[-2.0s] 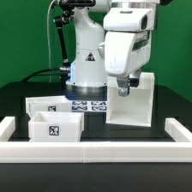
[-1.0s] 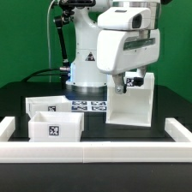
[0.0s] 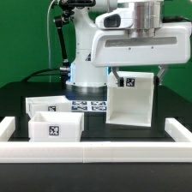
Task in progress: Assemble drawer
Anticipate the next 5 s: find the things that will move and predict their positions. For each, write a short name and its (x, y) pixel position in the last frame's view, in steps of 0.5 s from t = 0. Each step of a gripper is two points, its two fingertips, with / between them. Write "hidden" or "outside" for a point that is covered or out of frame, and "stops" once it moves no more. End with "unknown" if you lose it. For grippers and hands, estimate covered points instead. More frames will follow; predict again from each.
white drawer housing: (131, 99) (131, 99) (131, 99) (131, 99) (131, 99) (131, 99) (127, 98) (127, 98) (126, 101) (127, 107) (130, 112)
gripper: (126, 84)/(156, 83) (136, 64)/(166, 64) (140, 62)/(169, 61) (135, 66)/(162, 67) (138, 75)/(164, 76) (138, 80)/(163, 81) (147, 81)/(154, 81) (150, 81)/(151, 81) (148, 83)/(149, 83) (152, 88)/(154, 88) (157, 92)/(159, 92)

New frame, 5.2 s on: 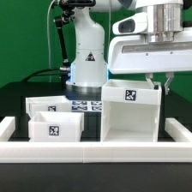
white drawer housing: (131, 114) (132, 114) (135, 111) (140, 110) (148, 111) (154, 114) (158, 116) stops
gripper: (159, 94)/(161, 93) (161, 93)/(163, 93) (160, 94)/(161, 94) (159, 93)/(161, 93) (161, 94)/(162, 94) (167, 99)/(168, 99) (171, 101)/(172, 102) (169, 100)/(173, 101) (151, 73)/(178, 71) (148, 68)/(177, 64) (118, 71)/(153, 67)

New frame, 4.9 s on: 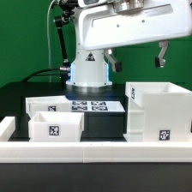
white drawer tray with knob: (56, 128) (56, 128) (56, 128) (56, 128) (56, 128) (56, 128) (56, 128) (56, 128) (55, 128) (51, 128) (52, 125)
gripper: (121, 70)/(156, 66) (112, 72)/(147, 67) (75, 86)/(108, 81) (60, 98)/(93, 95) (55, 109)/(86, 106) (55, 119)/(86, 115) (54, 123)/(84, 120) (58, 130)/(87, 128) (61, 130)/(84, 129) (73, 129)/(75, 129) (75, 126)/(77, 126)

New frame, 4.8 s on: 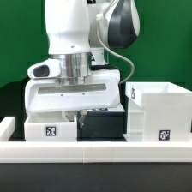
white drawer tray with knob: (52, 127) (53, 123) (57, 120) (64, 121) (73, 122) (84, 124) (92, 128) (99, 130) (105, 131) (107, 132) (108, 133)
gripper: (74, 129)/(76, 129) (74, 119)/(76, 119) (72, 120)/(73, 119) (74, 118)/(75, 118) (71, 118)/(72, 118) (80, 120)/(81, 120) (84, 122)/(84, 122) (92, 125)/(92, 124) (94, 126)/(94, 125) (98, 128)/(98, 127) (98, 129)/(98, 128)

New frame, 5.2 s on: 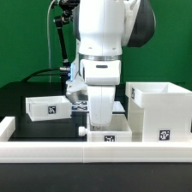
white drawer tray with knob: (109, 133) (112, 134) (115, 134) (118, 134) (119, 134) (119, 134) (119, 135) (121, 135) (121, 135) (121, 135) (122, 135)
gripper: (98, 129)/(98, 128) (101, 130)/(101, 129) (102, 130)/(102, 130) (105, 130)/(105, 130) (105, 130)/(105, 130) (107, 130)/(107, 130) (107, 132)/(107, 131) (110, 132)/(110, 131) stops

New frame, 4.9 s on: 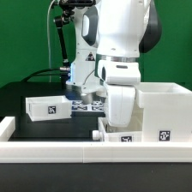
white drawer tray with knob: (122, 135) (122, 135) (122, 135) (122, 135) (122, 135) (122, 135) (122, 135) (124, 135) (128, 135) (140, 134) (141, 134)
gripper: (110, 132)/(110, 132) (110, 132)/(110, 132) (115, 125)/(112, 118) (99, 117)/(94, 108) (85, 123)/(81, 113) (76, 135)/(71, 123) (92, 141)/(86, 128) (92, 141)/(88, 129) (102, 141)/(98, 129) (116, 139)/(111, 127) (121, 142)/(116, 128)

